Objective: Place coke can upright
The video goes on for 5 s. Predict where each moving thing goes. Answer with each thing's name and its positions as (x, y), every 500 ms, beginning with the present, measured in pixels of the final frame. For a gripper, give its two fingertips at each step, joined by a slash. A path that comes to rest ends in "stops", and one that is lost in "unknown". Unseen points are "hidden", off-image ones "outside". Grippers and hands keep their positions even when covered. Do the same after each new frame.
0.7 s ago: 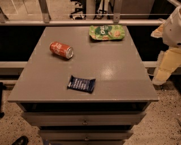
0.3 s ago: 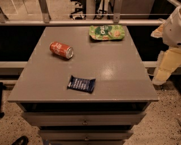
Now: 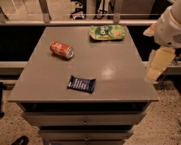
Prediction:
red coke can: (61, 50) (61, 50) (61, 50) (61, 50) (61, 50) (61, 50) (61, 50) (61, 50) (61, 50) (63, 49) (67, 45)
robot gripper: (149, 80)/(144, 33) (118, 72)/(116, 31) (106, 68)/(105, 30) (97, 63)/(98, 27) (74, 51)/(81, 20) (54, 48)/(64, 20) (44, 53)/(56, 25) (41, 56)/(56, 31) (46, 58)/(62, 38) (51, 57)/(67, 41) (56, 52)/(69, 38)

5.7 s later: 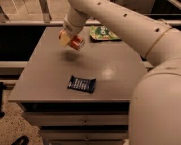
red coke can: (72, 40) (79, 40) (84, 40) (87, 40) (85, 40) (93, 40) (101, 42) (107, 46) (109, 49) (110, 51) (109, 51)
robot gripper: (62, 45)/(71, 34) (70, 44)/(78, 34) (74, 42)/(81, 32) (77, 41)/(82, 31) (76, 40)/(82, 31) (84, 41)/(90, 31) (92, 43)/(98, 33) (98, 46)/(104, 36) (101, 49)/(107, 40) (104, 53)/(109, 42) (105, 59)/(111, 42)

